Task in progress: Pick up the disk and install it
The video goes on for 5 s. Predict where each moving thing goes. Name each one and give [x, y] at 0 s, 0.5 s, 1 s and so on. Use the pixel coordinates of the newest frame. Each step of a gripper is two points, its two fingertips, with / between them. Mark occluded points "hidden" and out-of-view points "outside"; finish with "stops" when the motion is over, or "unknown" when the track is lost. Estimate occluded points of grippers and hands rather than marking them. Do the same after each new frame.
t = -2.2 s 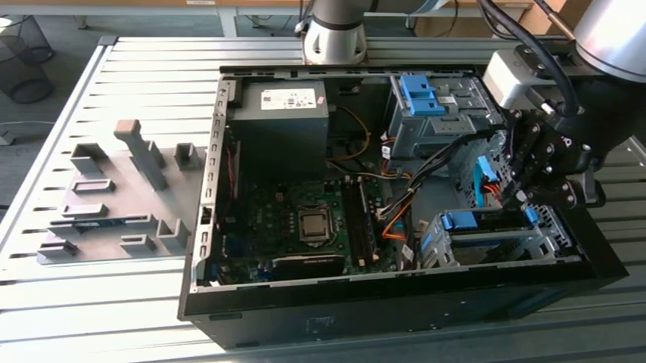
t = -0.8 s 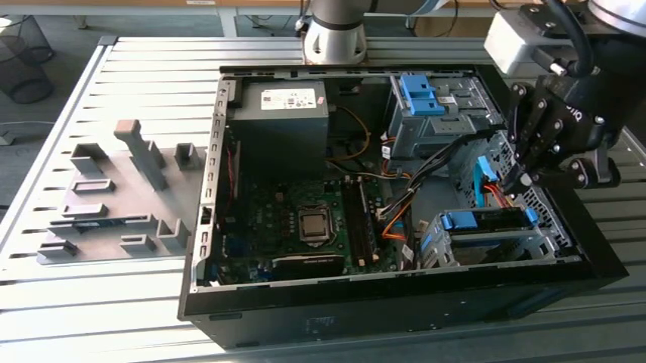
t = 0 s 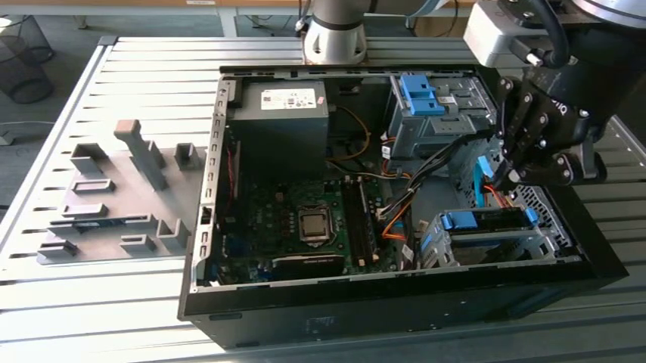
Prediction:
gripper: [501, 185]/[501, 186] [501, 184]/[501, 185] [496, 176]/[503, 192] [490, 171]/[497, 186] [485, 166]/[492, 182] [485, 166]/[491, 182] [486, 164]/[493, 179] [488, 162]/[494, 177] [484, 166]/[491, 181] [483, 169]/[490, 185] [482, 173]/[489, 188]

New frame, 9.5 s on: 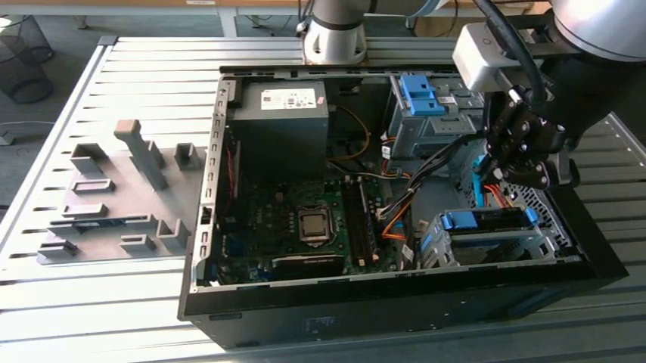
gripper: [485, 174]/[487, 179] [489, 183]/[491, 188] [489, 183]/[491, 187] [495, 190]/[498, 194] [491, 190]/[494, 194] [495, 193]/[497, 197] [495, 194]/[498, 198] [493, 197]/[495, 201] stops

